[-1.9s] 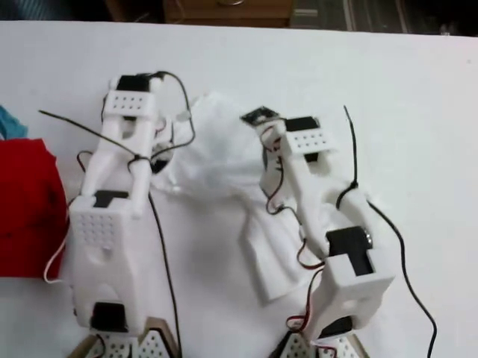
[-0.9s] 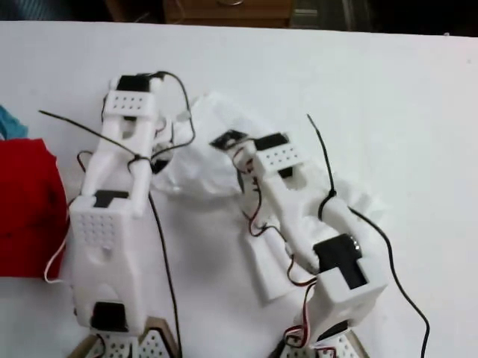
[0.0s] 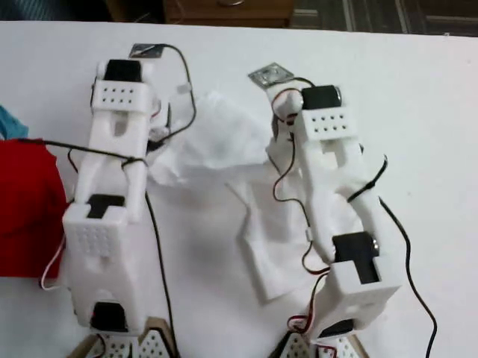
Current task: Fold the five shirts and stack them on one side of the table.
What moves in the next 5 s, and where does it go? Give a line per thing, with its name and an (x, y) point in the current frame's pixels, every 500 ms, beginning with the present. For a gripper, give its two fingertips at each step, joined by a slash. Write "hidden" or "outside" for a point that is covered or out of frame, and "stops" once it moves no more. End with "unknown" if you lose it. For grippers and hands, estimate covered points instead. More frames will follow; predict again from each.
white printed T-shirt: (261, 197) (261, 197) (261, 197) (261, 197) (261, 197) (261, 197) (261, 197) (264, 196) (267, 194) (267, 180) (252, 179)
left gripper: (137, 155)/(143, 156) (146, 164)/(176, 166) (151, 165)/(161, 166) (150, 164)/(157, 165) (148, 166)/(161, 167) (145, 169)/(165, 171) (142, 172)/(170, 175) (141, 159)/(161, 161) (139, 142)/(147, 143) (119, 119)/(125, 120) (109, 109)/(116, 109)
right gripper: (293, 171)/(299, 169) (293, 171)/(299, 169) (292, 173)/(298, 170) (292, 172)/(298, 170) (292, 172)/(298, 170) (292, 172)/(298, 170) (292, 172)/(298, 170) (301, 155)/(307, 153) (311, 134)/(317, 132) (329, 96)/(336, 94) (316, 105)/(323, 102)

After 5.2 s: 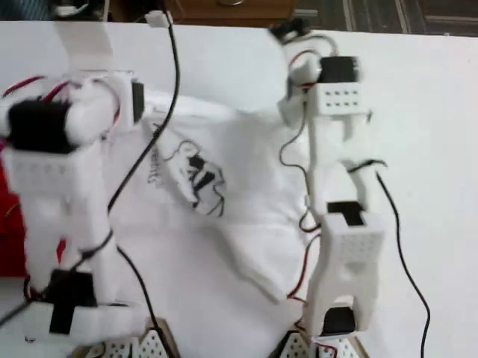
white printed T-shirt: (243, 183) (240, 193) (239, 196) (238, 196) (238, 197) (238, 197) (238, 197) (241, 181) (243, 165) (245, 162) (248, 209)
left gripper: (111, 109)/(118, 109) (123, 120)/(130, 121) (128, 125)/(135, 125) (132, 128)/(138, 128) (134, 128)/(140, 128) (134, 128)/(140, 128) (134, 128)/(140, 128) (118, 116)/(125, 117) (103, 105)/(110, 105) (80, 108)/(90, 108) (24, 169)/(46, 172)
right gripper: (303, 121)/(309, 119) (298, 151)/(308, 147) (300, 141)/(317, 136) (304, 122)/(329, 115) (317, 163)/(345, 164) (266, 160)/(295, 154) (271, 169)/(295, 163) (306, 125)/(326, 122) (341, 81)/(357, 80) (384, 66)/(398, 67) (457, 164)/(477, 169)

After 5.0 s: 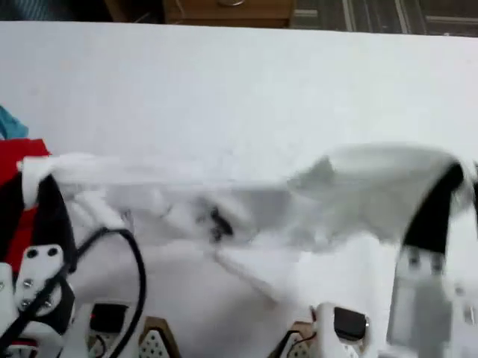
white printed T-shirt: (248, 209) (241, 188) (229, 149) (223, 144) (224, 157) (224, 167) (222, 182) (215, 194) (211, 197) stops
left gripper: (24, 169)/(46, 172) (62, 122)/(77, 125) (91, 77)/(99, 77) (110, 61)/(117, 61) (118, 79)/(124, 79) (110, 104)/(116, 105) (96, 138)/(102, 141) (92, 175)/(98, 178) (91, 183)/(108, 190) (88, 174)/(123, 187) (84, 170)/(122, 177)
right gripper: (457, 164)/(477, 169) (386, 91)/(400, 94) (321, 41)/(330, 40) (315, 39)/(323, 38) (312, 75)/(320, 74) (297, 101)/(304, 100) (284, 159)/(291, 156) (277, 229)/(283, 225) (273, 256)/(283, 250) (269, 260)/(286, 249) (276, 251)/(299, 238)

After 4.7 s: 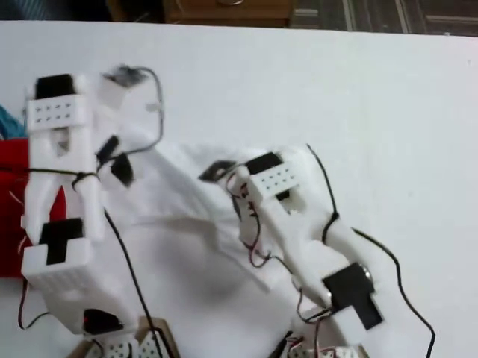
white printed T-shirt: (209, 198) (209, 198) (209, 198) (209, 198) (209, 195) (204, 189) (194, 177) stops
left gripper: (87, 170)/(129, 186) (82, 170)/(117, 170) (68, 151)/(104, 144) (85, 153)/(118, 149) (93, 161)/(108, 159) (82, 153)/(89, 152) (58, 130)/(65, 128) (66, 124)/(85, 116) (79, 123)/(87, 121) (72, 124)/(82, 120) (48, 122)/(66, 112)
right gripper: (267, 261)/(287, 249) (281, 245)/(307, 230) (303, 202)/(329, 190) (298, 170)/(322, 159) (291, 156)/(306, 150) (297, 145)/(305, 142) (309, 136)/(316, 133) (294, 136)/(301, 133) (277, 137)/(284, 134) (288, 138)/(295, 136) (297, 139)/(304, 137)

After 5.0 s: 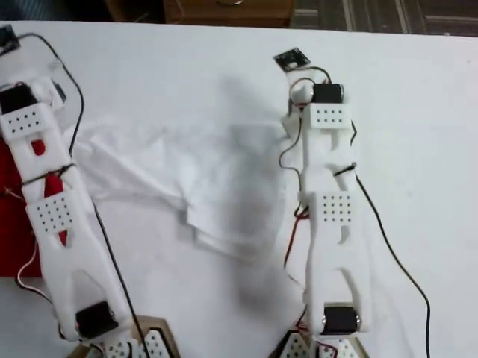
white printed T-shirt: (194, 177) (194, 177) (194, 178) (196, 180) (197, 182) (197, 185) (195, 186) (203, 184) (226, 178) (240, 174) (242, 174)
left gripper: (48, 122)/(66, 112) (89, 130)/(119, 125) (99, 153)/(127, 152) (101, 161)/(130, 161) (107, 148)/(137, 147) (114, 134)/(144, 132) (90, 137)/(120, 134) (71, 135)/(100, 130) (57, 127)/(84, 119) (70, 117)/(96, 109) (111, 112)/(140, 109)
right gripper: (297, 139)/(304, 137) (296, 133)/(311, 127) (253, 205)/(274, 193) (246, 241)/(260, 231) (252, 236)/(268, 225) (258, 231)/(276, 219) (269, 188)/(280, 182) (285, 162)/(292, 159) (311, 160)/(318, 158) (328, 159)/(335, 158) (330, 160)/(336, 158)

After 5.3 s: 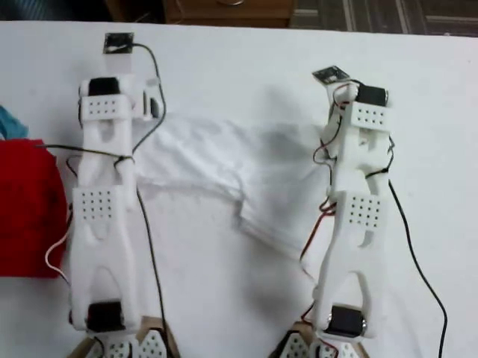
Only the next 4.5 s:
left gripper: (127, 116)/(156, 117) (130, 117)/(139, 116) (104, 107)/(120, 100) (79, 97)/(102, 83) (79, 96)/(106, 83) (96, 102)/(125, 94) (114, 108)/(144, 105) (102, 116)/(142, 116) (93, 175)/(140, 178) (90, 207)/(136, 213)
right gripper: (329, 160)/(335, 158) (323, 159)/(330, 157) (324, 159)/(331, 157) (325, 159)/(331, 157) (330, 156)/(339, 155) (337, 152)/(350, 151) (345, 148)/(362, 146) (357, 161)/(381, 160) (331, 235)/(357, 234) (303, 280)/(328, 277)

